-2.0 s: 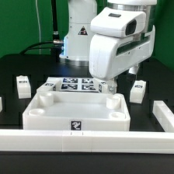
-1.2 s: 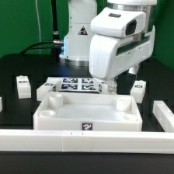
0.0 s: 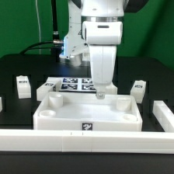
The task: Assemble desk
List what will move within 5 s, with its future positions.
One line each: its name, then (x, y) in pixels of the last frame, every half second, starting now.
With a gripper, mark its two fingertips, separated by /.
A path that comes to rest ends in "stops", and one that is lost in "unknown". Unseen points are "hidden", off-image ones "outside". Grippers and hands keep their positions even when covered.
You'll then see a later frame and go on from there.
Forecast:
white square tabletop: (88, 114) (88, 114) (88, 114) (88, 115) (94, 117) (104, 119) (114, 121) stops
gripper: (100, 98)/(98, 88) (96, 108)/(95, 96) (94, 107)/(95, 101) (94, 104)/(94, 103) (95, 105)/(95, 104) (111, 109)/(111, 108) (114, 110)/(113, 107) (116, 112)/(113, 100) (123, 90)/(127, 82) (122, 91)/(127, 82) (117, 87)/(136, 81)

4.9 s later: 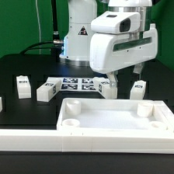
white table leg with tags: (138, 92) (138, 92) (138, 92) (138, 92) (138, 92) (138, 92) hidden hidden hidden hidden (142, 82)
gripper: (117, 88)/(133, 81) (116, 87)/(141, 83) (120, 85)/(148, 84) (125, 86)/(153, 86) (123, 86)/(151, 86) (124, 85)/(151, 85) (125, 87)/(151, 87) (125, 91)/(150, 91) (133, 93)/(145, 92) (135, 87)/(146, 87) (136, 80)/(148, 79)

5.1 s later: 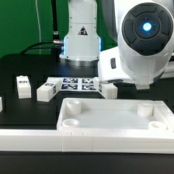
white table leg with tags: (142, 82) (145, 75) (149, 72) (149, 65) (149, 68) (146, 69) (149, 72) (156, 79) (162, 85) (162, 88) (162, 91)
gripper: (136, 80)/(148, 79) (138, 76)/(151, 74) (142, 67)/(156, 66) (141, 54)/(155, 52) (141, 55)/(156, 52) (141, 53)/(155, 52) (144, 56)/(158, 55) (150, 61)/(164, 60) (155, 67)/(171, 65) (156, 69)/(171, 67) (155, 72)/(170, 71)

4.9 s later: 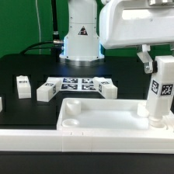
white table leg with tags: (161, 91) (163, 94) (164, 97) (164, 98) (163, 98) (163, 98) (163, 98) (163, 98) (163, 98) (164, 97) (161, 97)
gripper: (155, 72)/(170, 70) (157, 73)/(172, 72) (158, 78)/(172, 76) (157, 80)/outside (150, 81)/outside (148, 69)/outside (142, 79)/outside (147, 79)/outside (151, 77)/outside (161, 78)/outside (157, 78)/(172, 75)

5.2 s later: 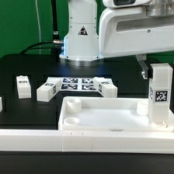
gripper: (153, 77)/(170, 75) (151, 76)/(168, 77) (155, 76)/(169, 78) (159, 75)/(172, 80) (150, 75)/outside (146, 77)/outside (147, 79)/outside (151, 80)/outside (155, 79)/(170, 77) (152, 79)/(169, 78) (154, 78)/(170, 79)

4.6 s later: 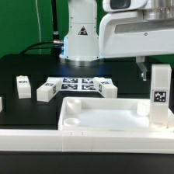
gripper: (152, 79)/(169, 78) (154, 78)/(171, 80) (162, 77)/outside (157, 77)/outside (149, 77)/outside (147, 80)/outside (147, 83)/outside (153, 81)/(167, 77) (151, 81)/(165, 77) (150, 80)/(167, 78) (151, 79)/(168, 79)

